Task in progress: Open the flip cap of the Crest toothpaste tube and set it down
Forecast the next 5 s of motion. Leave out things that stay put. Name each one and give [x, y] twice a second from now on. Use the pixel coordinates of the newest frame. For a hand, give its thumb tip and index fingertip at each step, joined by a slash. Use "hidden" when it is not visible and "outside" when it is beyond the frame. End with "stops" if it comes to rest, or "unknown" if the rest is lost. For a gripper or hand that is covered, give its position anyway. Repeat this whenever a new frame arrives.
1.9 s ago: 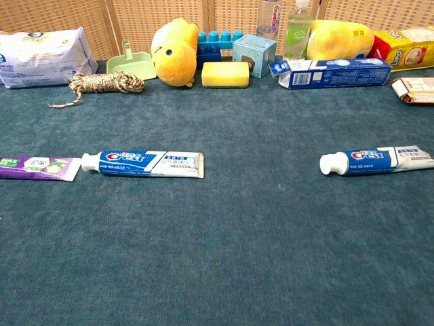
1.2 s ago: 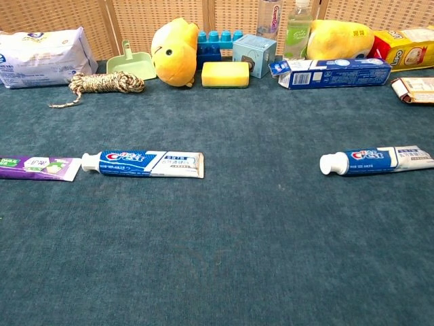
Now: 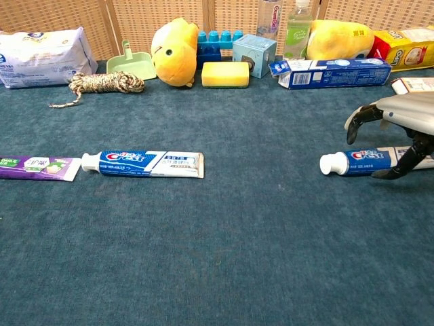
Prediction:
blue and white Crest toothpaste tube: [377, 161] [377, 161] [377, 161] [378, 162] [381, 159] [387, 154] [383, 151] [372, 156] [372, 146] [369, 152] [354, 155]
left robot hand: outside outside outside outside outside outside outside [0, 132]/[18, 68] [0, 132]/[15, 67] [0, 133]/[27, 71] [48, 143]/[86, 84]
right robot hand: [372, 175]/[350, 143] [376, 172]/[355, 143] [391, 169]/[368, 143] [388, 173]/[368, 147] [384, 172]/[371, 144] [387, 167]/[380, 138] [384, 168]/[378, 133] [368, 173]/[360, 134] [366, 161]/[362, 128] [362, 166]/[358, 132] [347, 169]/[340, 129]

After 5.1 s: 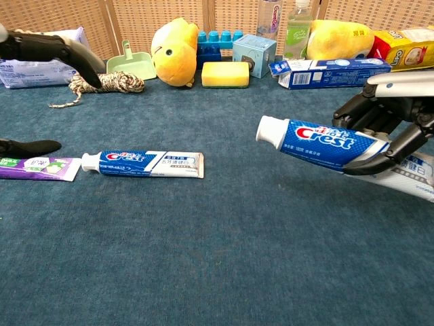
blue and white Crest toothpaste tube: [351, 154] [321, 167] [296, 183] [283, 191] [279, 196] [280, 202] [283, 206] [281, 209] [277, 194] [269, 206] [273, 219]
left robot hand: [60, 145]/[100, 87] [117, 166]/[155, 112] [164, 174]/[197, 125] [184, 182]/[216, 140] [191, 182]/[222, 149] [194, 173]/[221, 148] [192, 166]/[218, 146] [189, 162]/[215, 145] [179, 174]/[215, 137] [198, 173]/[233, 132] [195, 161]/[228, 122]
right robot hand: [343, 169]/[336, 127] [313, 182]/[307, 135] [291, 200]/[283, 152] [277, 210]/[269, 159] [274, 217]/[264, 164] [276, 225]/[265, 168] [280, 231]/[267, 173] [283, 234]/[267, 177] [277, 217]/[263, 164] [264, 232]/[252, 173] [269, 247]/[256, 183]

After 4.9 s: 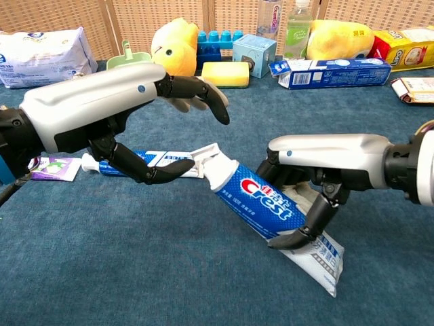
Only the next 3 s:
blue and white Crest toothpaste tube: [273, 215] [271, 234] [279, 212] [329, 156] [361, 139] [360, 167] [359, 185]
left robot hand: [194, 162]/[227, 124] [200, 157]/[232, 118] [178, 121]/[208, 79] [56, 70]/[91, 23] outside outside outside
right robot hand: [269, 244]/[258, 179] [271, 261]/[250, 202] [279, 236]/[259, 182] [325, 176]/[310, 130] [364, 153]/[352, 119] [394, 133]/[379, 99] [412, 121]/[395, 86]

